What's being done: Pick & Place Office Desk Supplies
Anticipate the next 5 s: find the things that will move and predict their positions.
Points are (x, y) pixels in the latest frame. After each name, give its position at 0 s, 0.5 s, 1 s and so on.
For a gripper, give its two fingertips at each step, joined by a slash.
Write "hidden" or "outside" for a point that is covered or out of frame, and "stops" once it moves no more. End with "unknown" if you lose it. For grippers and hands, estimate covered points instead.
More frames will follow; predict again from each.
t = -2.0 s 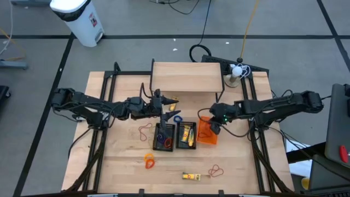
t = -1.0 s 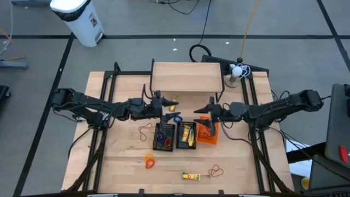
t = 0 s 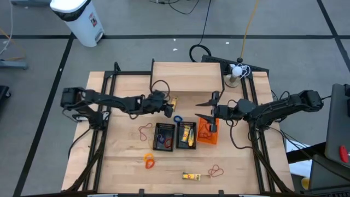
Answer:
robot's left gripper: (168, 102)/(173, 105) (171, 105)/(176, 108) (169, 106)/(175, 110) (168, 106)/(174, 110) (170, 108)/(176, 112) (171, 109)/(176, 113) (177, 113)/(182, 117) (174, 107)/(177, 114) (173, 101)/(174, 108) (173, 99)/(173, 106) (175, 104)/(173, 111)

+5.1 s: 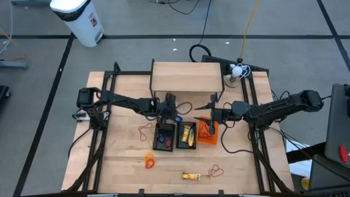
robot's left gripper: (175, 104)/(172, 111) (176, 106)/(170, 109) (176, 101)/(171, 104) (176, 102)/(171, 106) (170, 102)/(170, 103) (175, 105)/(175, 105) (179, 106)/(179, 106) (182, 100)/(182, 100) (178, 106)/(178, 106) (166, 114)/(166, 114) (164, 112)/(164, 113)
robot's right gripper: (194, 117)/(194, 110) (194, 118)/(194, 111) (194, 119)/(194, 111) (194, 119)/(194, 111) (194, 119)/(194, 111) (194, 119)/(194, 111) (194, 119)/(194, 112) (194, 118)/(194, 111) (194, 119)/(194, 111) (189, 120)/(190, 114) (184, 111)/(186, 106)

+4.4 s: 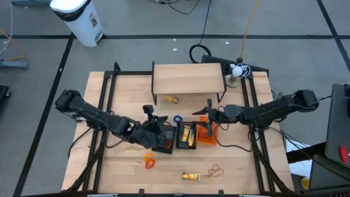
robot's right gripper: (192, 120)/(192, 114) (184, 113)/(186, 107) (185, 110)/(187, 105) (178, 114)/(180, 110) (178, 108)/(180, 104) (176, 109)/(178, 105) (175, 108)/(177, 103) (174, 107)/(176, 102) (176, 108)/(178, 103) (177, 107)/(182, 99) (176, 106)/(181, 98)

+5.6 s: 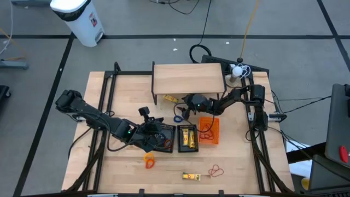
yellow glue tube: (171, 99) (171, 99) (170, 99) (169, 98) (168, 98) (168, 98) (168, 98) (167, 99) (165, 100) (164, 102) (165, 105)
robot's right gripper: (177, 107)/(181, 99) (177, 109)/(180, 101) (176, 109)/(180, 101) (174, 110)/(177, 103) (173, 108)/(177, 100) (172, 103)/(178, 96) (171, 104)/(176, 97) (170, 103)/(175, 96) (171, 101)/(174, 97) (171, 102)/(171, 102) (170, 107)/(170, 107)

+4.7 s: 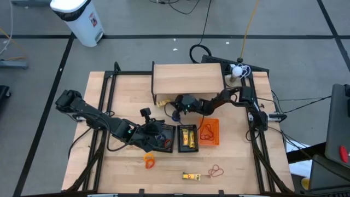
yellow glue tube: (164, 103) (166, 107) (178, 110) (188, 125) (188, 140) (188, 141) stops
robot's left gripper: (165, 120)/(165, 121) (165, 121)/(165, 121) (165, 120)/(165, 121) (166, 117)/(167, 118) (171, 113)/(171, 114) (173, 109)/(174, 110) (175, 112)/(175, 113) (174, 123)/(174, 124) (172, 110)/(174, 113) (172, 115)/(176, 118) (171, 116)/(175, 119)
robot's right gripper: (170, 104)/(170, 104) (173, 106)/(173, 106) (185, 108)/(185, 108) (195, 120)/(195, 120) (195, 134)/(195, 134) (194, 137)/(194, 135) (191, 137)/(191, 129) (196, 123)/(196, 114) (197, 115)/(198, 107) (197, 111)/(198, 103) (196, 111)/(198, 103)

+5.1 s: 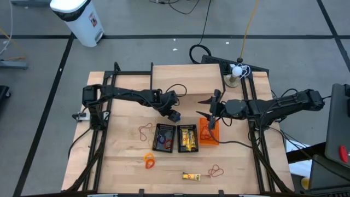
blue hair tie: (176, 118) (176, 118) (176, 118) hidden hidden hidden (180, 112) (182, 115) (175, 128) (169, 133) (166, 137)
robot's left gripper: (171, 115)/(175, 118) (170, 113)/(174, 115) (170, 114)/(175, 116) (171, 115)/(175, 118) (172, 121)/(176, 124) (174, 121)/(174, 121) (177, 116)/(177, 116) (179, 120)/(179, 120) (173, 130)/(173, 130) (164, 137)/(164, 137) (163, 141)/(163, 141)
robot's right gripper: (196, 111)/(198, 103) (198, 106)/(200, 98) (198, 105)/(200, 97) (198, 105)/(200, 97) (198, 104)/(200, 97) (198, 104)/(200, 97) (198, 104)/(200, 97) (198, 105)/(200, 98) (199, 113)/(201, 106) (200, 117)/(201, 111) (199, 118)/(201, 111)

